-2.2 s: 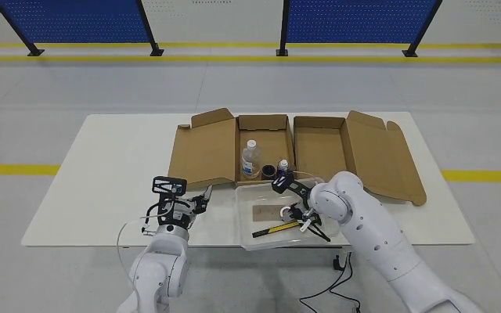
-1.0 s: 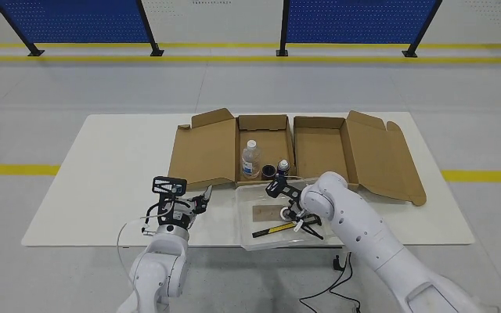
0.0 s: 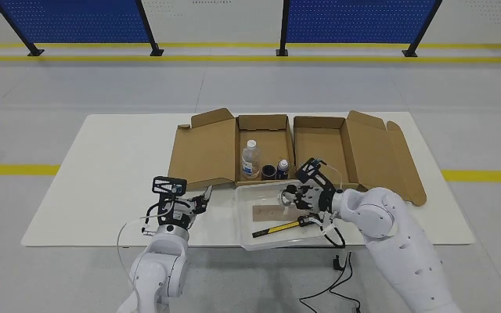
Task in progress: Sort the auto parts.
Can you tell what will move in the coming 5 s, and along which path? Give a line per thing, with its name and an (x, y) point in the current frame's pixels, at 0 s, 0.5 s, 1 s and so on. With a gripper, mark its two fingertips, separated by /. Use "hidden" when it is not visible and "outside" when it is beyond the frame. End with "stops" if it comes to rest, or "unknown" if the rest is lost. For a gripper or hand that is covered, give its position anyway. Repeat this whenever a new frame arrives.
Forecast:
white tape roll: (286, 198) (298, 189) (332, 165) (337, 163) (333, 166) (329, 170) (332, 172) stops
robot's right gripper: (282, 180)/(282, 179) (295, 172)/(295, 171) (336, 146)/(337, 146) (339, 147)/(340, 146) (327, 158)/(337, 156) (316, 154)/(331, 147) (307, 174)/(321, 159) (297, 205)/(307, 185) (296, 215)/(306, 189) (294, 214)/(300, 195) (292, 208)/(295, 200)

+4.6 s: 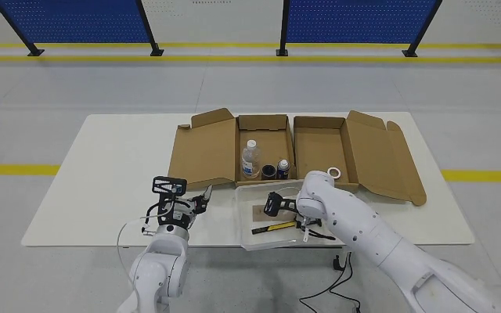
black and yellow caliper: (290, 224) (288, 218) (289, 221) (291, 224) (291, 224) (292, 225) (289, 221) (285, 216) (280, 209) (280, 197) (287, 184)
robot's right gripper: (294, 214)/(299, 196) (291, 207)/(294, 200) (283, 199)/(286, 193) (296, 197)/(296, 197) (295, 213)/(301, 195) (296, 216)/(302, 197) (298, 215)/(303, 201) (291, 210)/(295, 199) (285, 205)/(289, 194) (285, 195)/(291, 184) (288, 184)/(295, 174)

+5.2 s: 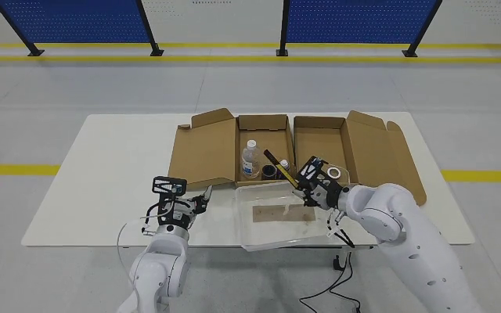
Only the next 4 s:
black and yellow caliper: (290, 179) (304, 159) (319, 140) (335, 133) (325, 145) (314, 157) stops
robot's right gripper: (290, 178)/(299, 168) (304, 155)/(315, 147) (314, 140)/(326, 133) (333, 129)/(345, 127) (320, 139)/(329, 141) (305, 141)/(330, 147) (316, 123)/(344, 127) (339, 157)/(371, 156) (354, 185)/(383, 182)

